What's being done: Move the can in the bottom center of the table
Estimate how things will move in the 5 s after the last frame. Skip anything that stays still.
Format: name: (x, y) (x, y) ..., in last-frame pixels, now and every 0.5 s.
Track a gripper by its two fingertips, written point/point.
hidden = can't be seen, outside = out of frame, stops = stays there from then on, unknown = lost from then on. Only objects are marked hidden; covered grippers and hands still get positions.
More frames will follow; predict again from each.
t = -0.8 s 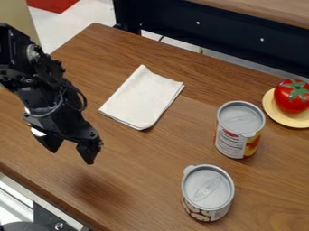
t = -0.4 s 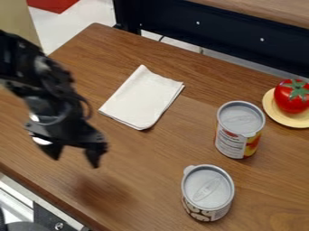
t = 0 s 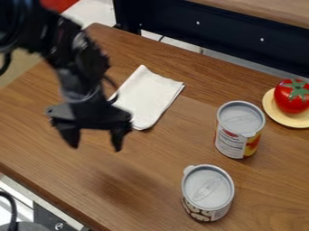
short mushroom can: (208, 193) (208, 193) (208, 193) (208, 193) (208, 193) (208, 193) (188, 191) (163, 180) (148, 170) (147, 167) (146, 166)
black robot gripper: (75, 148)/(118, 151) (119, 161)/(164, 147) (170, 195)/(209, 167) (219, 226)/(249, 191) (236, 229)/(261, 197) (235, 229)/(256, 196) (210, 225)/(230, 188) (173, 208)/(197, 174) (136, 191)/(162, 159) (117, 179)/(144, 147) (112, 167)/(144, 138)

